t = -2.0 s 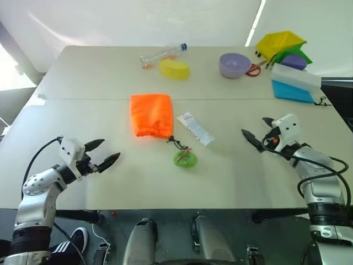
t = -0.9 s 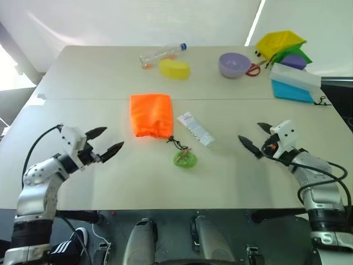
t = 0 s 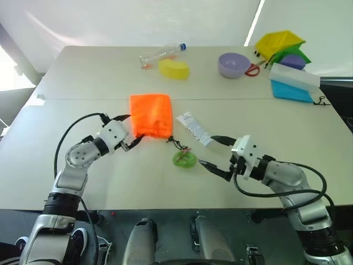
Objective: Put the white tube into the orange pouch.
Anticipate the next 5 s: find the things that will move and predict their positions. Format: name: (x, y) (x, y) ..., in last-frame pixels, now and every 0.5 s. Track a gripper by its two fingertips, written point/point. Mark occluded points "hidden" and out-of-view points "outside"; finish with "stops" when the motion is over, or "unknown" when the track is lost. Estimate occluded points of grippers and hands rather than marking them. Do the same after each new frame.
orange drawstring pouch: (151, 115) (151, 115) (148, 117) (147, 121) (147, 121) (147, 121) (147, 120) (148, 120) (148, 120) (147, 119) (145, 119)
white tube: (197, 130) (197, 130) (197, 130) (197, 130) (197, 130) (186, 142) (173, 157) (167, 149) (164, 142) (154, 132) (148, 126)
left gripper: (131, 115)/(145, 134) (137, 128)/(138, 130) (132, 135)/(135, 137) (135, 138)/(137, 140) (138, 137)/(140, 139) (139, 136)/(141, 138) (140, 135)/(142, 137) (140, 135)/(142, 137) (141, 136)/(143, 139) (143, 139)/(145, 141) (143, 142)/(146, 144)
right gripper: (210, 137)/(198, 160) (210, 136)/(197, 158) (210, 134)/(196, 157) (213, 125)/(196, 139) (210, 136)/(199, 145) (204, 145)/(193, 158) (193, 158)/(183, 173) (184, 150)/(175, 163) (177, 143)/(168, 155) (165, 136)/(158, 146) (156, 130)/(150, 139)

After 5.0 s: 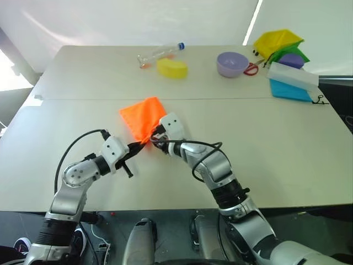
orange drawstring pouch: (145, 119) (139, 119) (140, 119) (141, 120) (141, 120) (141, 120) (141, 120) (140, 124) (140, 125) (141, 125) (143, 127)
white tube: (148, 126) (142, 124) (141, 124) (142, 124) hidden hidden hidden (138, 128) (138, 129) (139, 129) hidden
green fabric ring: hidden hidden hidden (168, 144) (169, 143) (172, 140) (171, 142) (185, 144) (188, 145) (191, 142) (192, 134)
left gripper: (143, 142)/(146, 144) (143, 142)/(146, 144) (143, 143)/(145, 145) (143, 142)/(145, 144) (142, 143)/(144, 145) (141, 144)/(143, 146) (141, 144)/(143, 146) (122, 145)/(124, 147) (127, 147)/(132, 155) (128, 125)/(137, 148) (159, 114)/(162, 139)
right gripper: (156, 130)/(150, 139) (149, 128)/(143, 137) (149, 127)/(143, 139) (164, 132)/(149, 156) (173, 131)/(159, 150) (177, 136)/(170, 145) (176, 141)/(174, 145) (191, 143)/(189, 147) (195, 144)/(193, 147) (198, 142)/(196, 145) (199, 134)/(196, 137)

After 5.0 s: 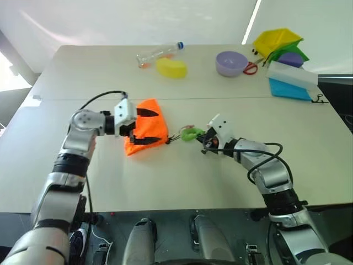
green fabric ring: (192, 134) (194, 131) (201, 130) (202, 131) (202, 131) (201, 131) (200, 130) (199, 131) (200, 131) stops
left gripper: (159, 114)/(162, 139) (174, 121)/(172, 142) (174, 125)/(172, 146) (177, 125)/(176, 146) (178, 123)/(179, 142) (179, 117)/(183, 136) (176, 116)/(184, 135) (176, 120)/(186, 138) (177, 125)/(187, 143) (178, 128)/(188, 146) (179, 131)/(188, 146)
right gripper: (199, 134)/(196, 137) (200, 132)/(198, 135) (207, 131)/(205, 134) (208, 132)/(206, 135) (208, 132)/(207, 135) (208, 131)/(206, 135) (207, 131)/(206, 134) (206, 131)/(204, 135) (207, 131)/(205, 134) stops

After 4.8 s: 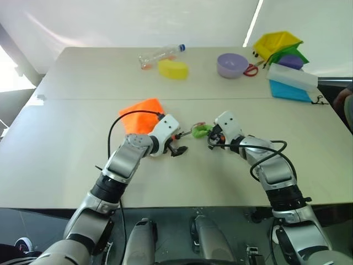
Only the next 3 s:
green fabric ring: (202, 131) (202, 130) (203, 130) (208, 129) (219, 127) (220, 128) (212, 134)
left gripper: (178, 130)/(188, 147) (181, 133)/(187, 145) (182, 136)/(186, 142) (180, 138)/(181, 141) (171, 140)/(173, 143) (165, 139)/(170, 147) (165, 127)/(175, 146)
right gripper: (209, 131)/(207, 134) (209, 130)/(207, 134) (209, 130)/(208, 133) (215, 128)/(213, 132) (224, 125)/(222, 129) (227, 124)/(221, 131) (226, 125)/(210, 140)

